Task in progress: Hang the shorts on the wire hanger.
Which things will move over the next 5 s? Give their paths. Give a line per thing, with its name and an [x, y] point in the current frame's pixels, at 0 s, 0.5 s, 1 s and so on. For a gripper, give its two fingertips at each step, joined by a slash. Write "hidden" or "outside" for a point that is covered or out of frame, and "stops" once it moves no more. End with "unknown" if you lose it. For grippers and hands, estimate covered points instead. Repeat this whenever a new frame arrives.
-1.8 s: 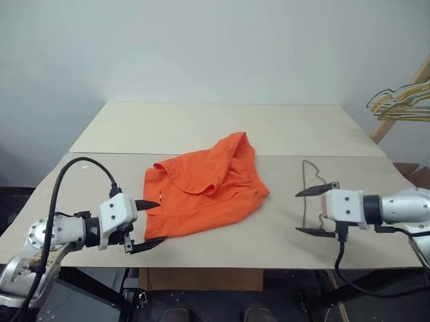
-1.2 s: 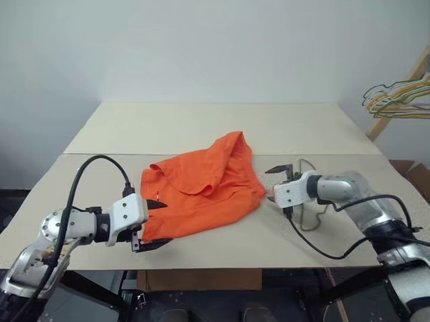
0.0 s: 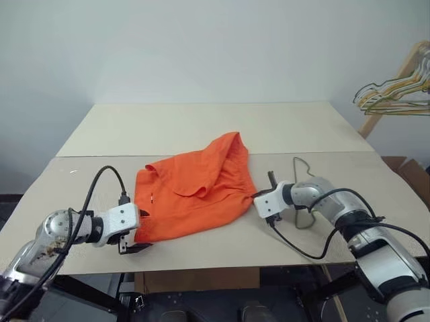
orange shorts: [196, 191] [196, 191] [200, 195] [205, 203] [202, 185] [195, 178] [196, 189] [197, 200] [198, 209] [194, 212] [189, 214]
green wire hanger: [309, 193] [309, 193] [309, 193] [308, 192] [303, 191] [299, 190] [302, 191] [306, 193] [308, 194] [301, 192] [294, 190]
left gripper: [150, 215]/[153, 244] [151, 221]/[151, 240] [150, 233]/[150, 235] [143, 237]/[143, 239] [144, 220]/[144, 223] [142, 228]/[142, 231] [148, 218]/[151, 233] [154, 208]/[160, 236] [168, 188]/[179, 223] [179, 191]/[189, 226] [191, 194]/[198, 230]
right gripper: [251, 195]/[253, 198] [250, 199]/[251, 201] [254, 207]/[255, 209] [265, 221]/[266, 224] [261, 187]/[261, 190] [251, 172]/[251, 175] [262, 175]/[259, 186] [274, 177]/[268, 197] [290, 172]/[275, 193] [288, 181]/[280, 197] [286, 190]/[286, 201]

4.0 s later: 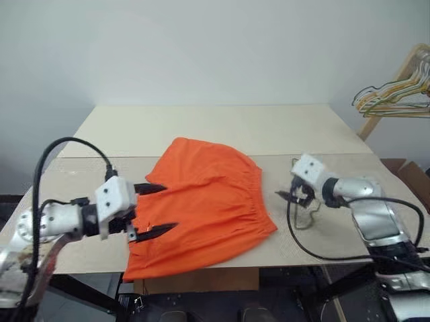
orange shorts: [198, 209] [194, 212] [189, 214] [187, 216] [189, 215] [189, 215] [189, 215] [189, 215] [189, 215] [192, 213] [192, 213]
green wire hanger: [308, 194] [301, 192] [294, 190] [284, 177] [262, 121] [240, 115] [230, 124] [211, 129] [203, 129] [206, 125] [206, 123]
left gripper: [168, 188]/[179, 223] [179, 191]/[189, 226] [191, 194]/[198, 230] [203, 186]/[209, 218] [222, 131]/[221, 143] [227, 121]/[225, 128] [227, 121]/[226, 125] [209, 127]/[209, 130] [195, 130]/[196, 134] [197, 127]/[198, 130] [196, 124]/[197, 128]
right gripper: [290, 172]/[275, 193] [288, 181]/[280, 197] [286, 190]/[286, 201] [282, 190]/[284, 195] [261, 154]/[260, 157] [247, 152]/[245, 156] [240, 159]/[238, 163] [254, 165]/[242, 186] [253, 189]/[253, 208] [234, 193]/[239, 211] [229, 195]/[230, 201]

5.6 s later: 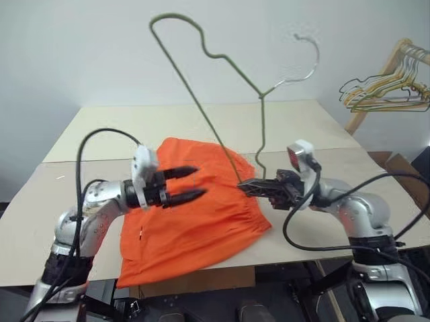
orange shorts: [192, 213] [198, 210] [198, 210] [198, 210] [197, 210] [197, 209] [193, 209] [188, 212] [192, 209] [208, 203] [204, 203]
green wire hanger: [228, 98] [277, 174] [284, 186] [291, 199] [287, 206] [277, 199] [270, 197] [265, 199] [263, 186] [270, 173] [255, 159]
left gripper: [199, 169]/[207, 191] [187, 208]/[191, 240] [189, 211]/[192, 244] [190, 214]/[193, 247] [191, 217]/[193, 251] [189, 220]/[193, 253] [188, 220]/[191, 252] [190, 218]/[194, 251] [192, 217]/[196, 249] [196, 214]/[200, 246] [202, 151]/[208, 184]
right gripper: [237, 184]/[238, 187] [288, 223]/[288, 225] [297, 234]/[297, 236] [307, 245]/[307, 247] [305, 250]/[305, 253] [293, 236]/[294, 239] [292, 233]/[293, 236] [288, 235]/[288, 238] [277, 222]/[277, 225] [279, 212]/[280, 215] [283, 197]/[283, 200]

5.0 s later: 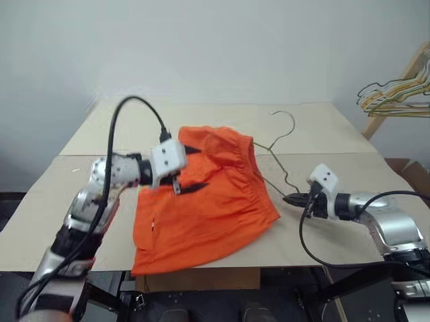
orange shorts: [204, 203] [194, 211] [191, 213] [188, 214] [179, 215] [176, 214] [178, 214] [198, 216] [204, 215] [210, 215] [214, 215]
green wire hanger: [255, 159] [234, 158] [221, 165] [214, 166] [203, 166] [200, 165] [198, 165] [192, 174] [200, 176] [207, 178] [212, 178]
left gripper: [202, 151]/[208, 184] [213, 129]/[210, 161] [203, 151]/[201, 168] [195, 162]/[196, 166] [182, 160]/[183, 163] [179, 159]/[180, 162] [176, 160]/[177, 164] [171, 168]/[172, 171] [177, 170]/[178, 173] [184, 172]/[185, 175] [189, 173]/[189, 176]
right gripper: [283, 197]/[283, 200] [271, 191]/[272, 193] [262, 193]/[262, 195] [263, 189]/[261, 194] [275, 183]/[265, 198] [249, 210]/[242, 217] [244, 209]/[244, 211] [268, 199]/[268, 201] [265, 189]/[263, 199] [261, 180]/[259, 197] [261, 175]/[256, 195]

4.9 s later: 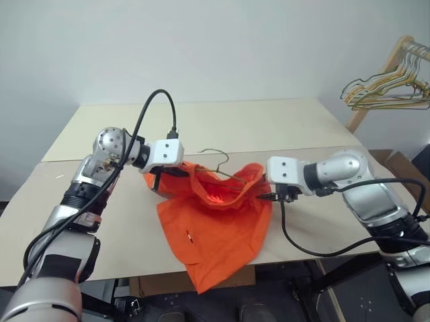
orange shorts: [214, 215] [214, 215] [215, 214] [214, 213] [214, 213] [215, 213] [216, 215] [226, 209] [242, 200] [262, 187] [288, 191]
green wire hanger: [212, 178] [214, 176] [216, 174] [216, 172] [215, 172] [215, 173] [217, 173] [230, 161] [249, 142] [273, 122] [332, 140]
left gripper: [188, 173]/[189, 176] [191, 172]/[192, 175] [194, 171]/[195, 174] [194, 170]/[195, 173] [191, 169]/[192, 171] [191, 168]/[192, 171] [193, 168]/[194, 171] [188, 158]/[190, 168] [180, 143]/[184, 163] [172, 117]/[178, 148] [189, 115]/[200, 147]
right gripper: [262, 176]/[257, 197] [259, 171]/[255, 190] [256, 165]/[253, 184] [259, 165]/[256, 184] [268, 168]/[262, 189] [259, 164]/[253, 186] [255, 174]/[252, 183] [265, 171]/[263, 175] [283, 159]/[282, 162] [306, 148]/[304, 150] [341, 163]/[340, 166]

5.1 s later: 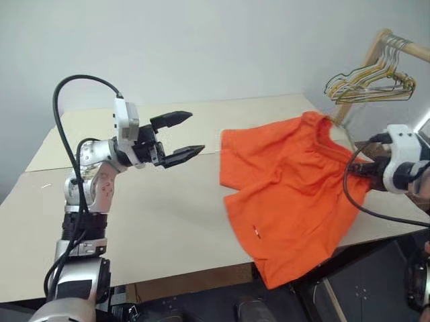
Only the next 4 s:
orange shorts: [293, 191] [361, 177] [380, 176] [381, 180] [380, 182] [378, 184] [376, 184] [378, 190] [405, 208]
green wire hanger: [343, 144] [427, 138] hidden hidden hidden hidden hidden hidden hidden
left gripper: [193, 114]/[205, 146] [198, 109]/[211, 141] [210, 115]/[225, 144] [211, 119]/[226, 149] [213, 121]/[226, 153] [213, 122]/[226, 156] [213, 123]/[226, 156] [179, 140]/[196, 168] [165, 159]/[185, 181]
right gripper: [348, 166]/[347, 170] [425, 142]/[427, 145] outside outside outside outside outside [376, 101]/[336, 111] [286, 168]/[267, 181]

